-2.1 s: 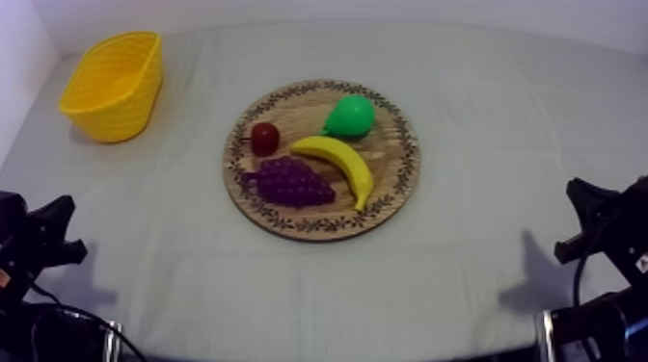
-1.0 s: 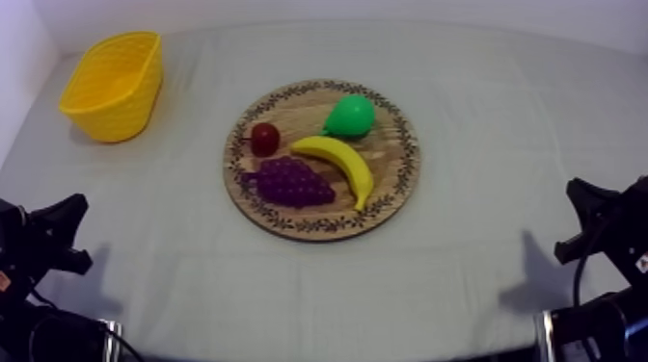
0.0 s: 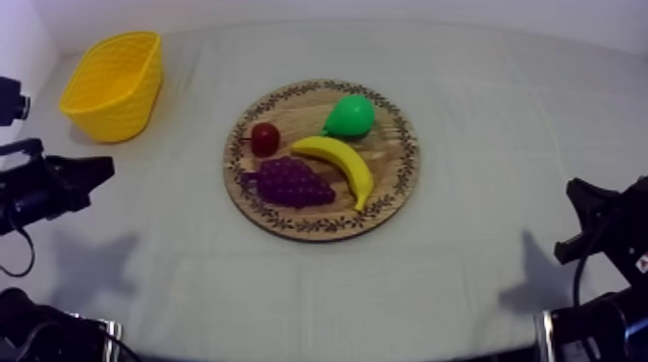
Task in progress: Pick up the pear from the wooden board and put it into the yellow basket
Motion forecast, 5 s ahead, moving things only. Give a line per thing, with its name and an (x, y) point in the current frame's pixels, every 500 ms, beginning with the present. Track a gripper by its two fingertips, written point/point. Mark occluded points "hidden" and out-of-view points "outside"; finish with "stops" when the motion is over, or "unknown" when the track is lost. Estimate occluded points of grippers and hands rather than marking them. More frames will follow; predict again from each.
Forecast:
robot's left gripper: (111, 170)/(111, 170) (146, 135)/(146, 135) (220, 94)/(220, 94) (287, 60)/(287, 60) (332, 68)/(332, 68) (324, 62)/(325, 63) (312, 59)/(315, 66) (308, 56)/(323, 83) (312, 66)/(335, 101) (336, 90)/(361, 127) (337, 107)/(364, 141)

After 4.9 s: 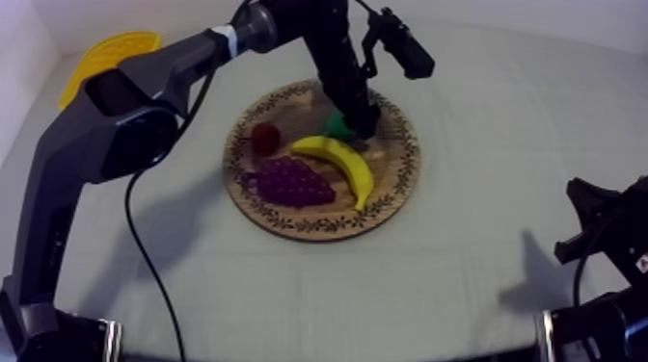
green pear: (351, 116) (351, 117) (352, 113) (351, 88) (316, 51) (244, 47) (173, 44) (109, 46) (90, 55) (105, 67) (122, 72)
robot's left gripper: (337, 104)/(364, 139) (337, 115)/(359, 142) (341, 110)/(363, 136) (336, 88)/(361, 116) (299, 54)/(326, 83) (238, 45)/(266, 69) (162, 45)/(191, 61) (97, 52)/(126, 61) (80, 60)/(109, 65) (97, 78)/(124, 80) (97, 86)/(131, 87)

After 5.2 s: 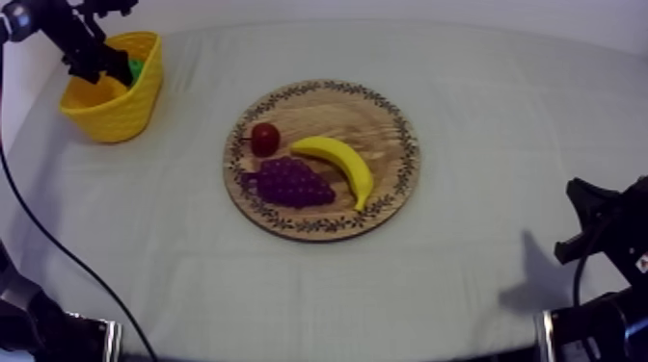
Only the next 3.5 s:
green pear: (129, 74) (135, 80) (130, 91) stops
robot's left gripper: (95, 88)/(133, 89) (99, 77)/(125, 78) (98, 71)/(107, 70) (96, 58)/(98, 58) (90, 56)/(90, 56) (81, 98)/(81, 98) (69, 166)/(69, 166) (70, 195)/(70, 195)

